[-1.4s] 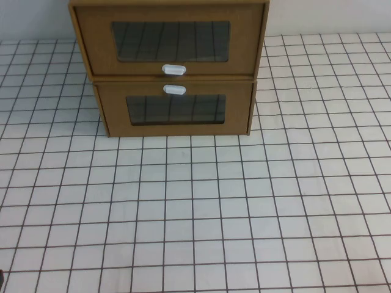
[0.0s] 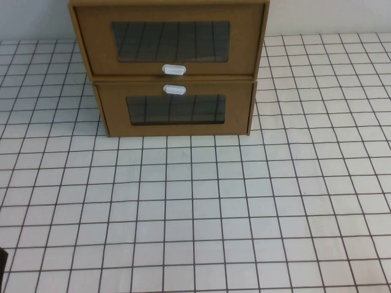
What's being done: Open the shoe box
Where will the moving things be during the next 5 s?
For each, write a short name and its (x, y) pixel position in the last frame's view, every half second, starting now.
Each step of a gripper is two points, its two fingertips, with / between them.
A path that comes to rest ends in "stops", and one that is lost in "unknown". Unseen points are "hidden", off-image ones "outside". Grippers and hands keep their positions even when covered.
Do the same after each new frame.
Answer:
left gripper: (1, 248)/(6, 252) outside outside outside outside outside outside outside (136, 1)/(141, 1) stops
right gripper: outside outside outside outside outside outside outside outside (213, 151)/(225, 132) (196, 124)/(206, 114) (178, 98)/(186, 93)

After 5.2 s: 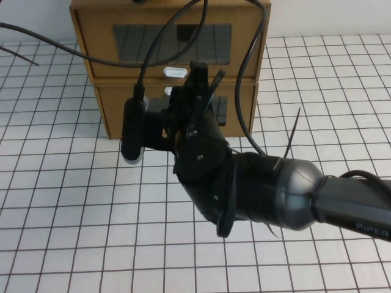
right gripper: (174, 93)/(181, 87) (171, 87)/(179, 82) (168, 82)/(178, 77) (167, 78)/(178, 75) (169, 78)/(179, 76) (169, 77)/(179, 75) (170, 76)/(180, 75) stops

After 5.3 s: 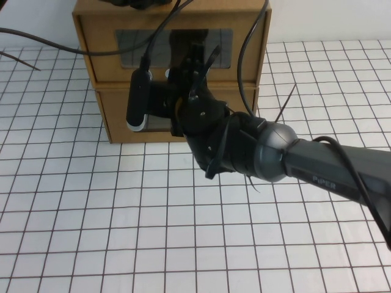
brown cardboard shoe box drawer: (173, 48) (174, 49) (175, 49) (175, 49) (175, 49) (175, 49) (175, 49) (175, 49) (173, 54) (180, 84) (176, 94)
right gripper: (171, 74)/(180, 73) (171, 77)/(180, 75) (170, 78)/(180, 76) (170, 78)/(180, 76) (170, 78)/(180, 76) (171, 78)/(180, 76) (172, 77)/(181, 75) (172, 78)/(181, 76) (169, 87)/(179, 85) (179, 153)/(189, 150) (206, 179)/(221, 162)

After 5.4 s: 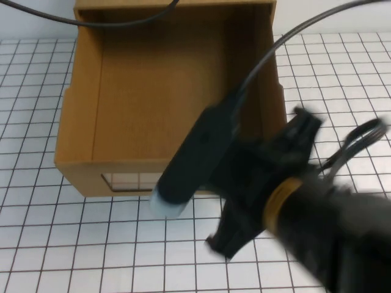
left gripper: outside outside outside outside (9, 240)/(20, 245) (9, 240)/(20, 245) (9, 240)/(20, 245) (9, 240)/(20, 245) (9, 240)/(20, 245) (9, 240)/(21, 245) (1, 235)/(8, 238)

